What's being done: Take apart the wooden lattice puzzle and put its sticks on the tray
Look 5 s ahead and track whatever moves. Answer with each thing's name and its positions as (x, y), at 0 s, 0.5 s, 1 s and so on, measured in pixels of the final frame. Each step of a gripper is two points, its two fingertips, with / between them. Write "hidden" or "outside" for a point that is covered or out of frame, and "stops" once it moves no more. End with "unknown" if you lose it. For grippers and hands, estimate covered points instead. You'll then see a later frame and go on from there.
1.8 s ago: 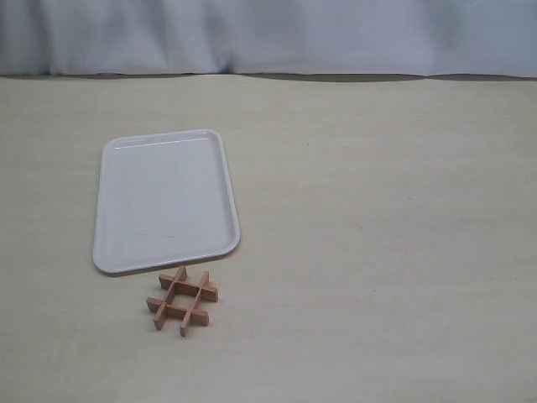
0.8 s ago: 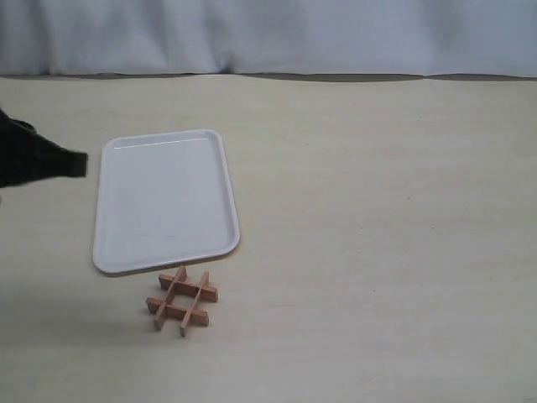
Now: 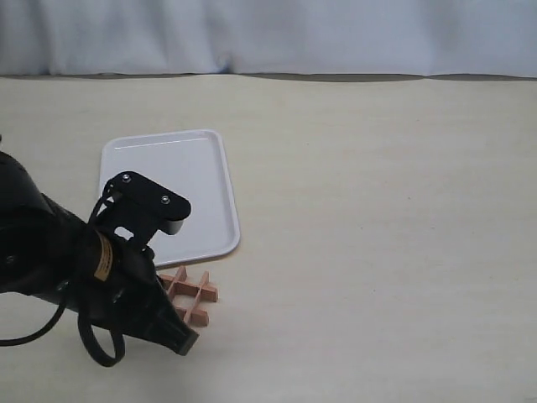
notched wooden stick: (170, 298) (170, 298) (170, 298) (175, 296) (178, 294) (179, 274) (177, 197) (155, 188) (141, 185) stops
notched wooden stick: (189, 288) (189, 288) (189, 288) (193, 289) (198, 290) stops
robot's left gripper: (153, 308)/(158, 312) (146, 314)/(175, 334) (139, 305)/(169, 322) (143, 316)/(173, 332) (164, 318)/(168, 321) (167, 308)/(171, 310) (156, 222)/(160, 225) (122, 176)/(127, 177) (99, 159)/(143, 170) (109, 192)/(155, 220) (106, 295)/(134, 313)

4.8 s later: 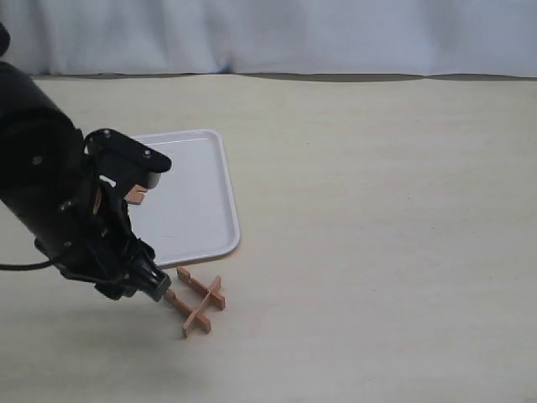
notched wooden stick: (202, 306) (202, 306) (202, 306) (202, 306) (202, 306) (202, 306) (202, 306) (214, 306) (195, 241) (158, 135) (160, 162)
notched wooden stick: (186, 309) (186, 309) (186, 309) (186, 309) (186, 309) hidden hidden hidden hidden (201, 302) (201, 302)
notched wooden stick: (201, 289) (201, 289) (201, 289) (201, 289) (201, 289) (201, 289) (201, 289) (213, 292) (218, 290) stops
robot's left gripper: (92, 260)/(134, 287) (137, 307)/(161, 325) (161, 332)/(182, 354) (161, 341)/(183, 365) (158, 310)/(178, 336) (174, 309)/(195, 333) (175, 318)/(196, 342) (193, 329)/(196, 333) (205, 293)/(208, 296) (150, 162)/(154, 163) (145, 185)/(160, 190)

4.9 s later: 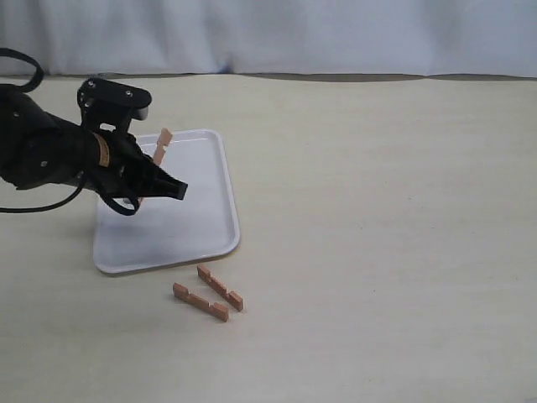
notched wooden stick: (157, 156) (170, 187) (173, 193) stops
robot's left gripper: (149, 181)/(154, 183) (118, 171)/(167, 187) (146, 211)/(197, 239) (156, 251)/(224, 307) (160, 273)/(232, 319) (160, 280)/(230, 321) (162, 279)/(236, 312) (165, 291)/(239, 322) (164, 294)/(237, 326) (169, 295)/(241, 328) (177, 296)/(236, 324)

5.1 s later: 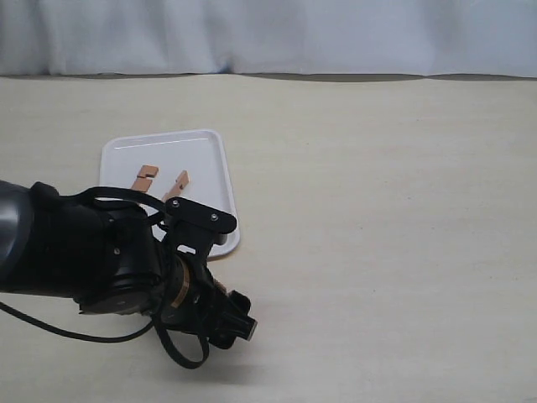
notched wooden stick: (173, 193) (173, 193) (173, 193) (173, 193) hidden (173, 193) (173, 193) (178, 196) (186, 201) stops
robot's left gripper: (176, 298)/(235, 327) (184, 295)/(241, 326) (186, 294)/(243, 325) (188, 296)/(240, 323) (178, 259)/(230, 292) (132, 161)/(189, 175) (120, 160)/(168, 160) (117, 172)/(171, 174) (131, 155)/(203, 186) (188, 253)/(250, 304) (188, 258)/(247, 307)

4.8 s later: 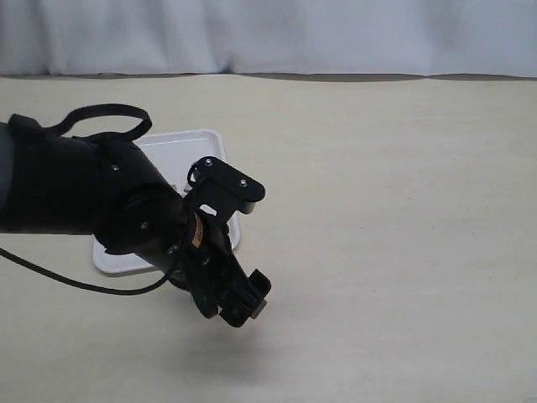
robot's left gripper: (195, 258)/(255, 308) (188, 250)/(247, 297) (188, 259)/(247, 304) (198, 264)/(245, 300) (201, 264)/(245, 298) (198, 178)/(247, 207) (166, 142)/(213, 156) (151, 149)/(211, 167) (51, 173)/(51, 173) outside outside

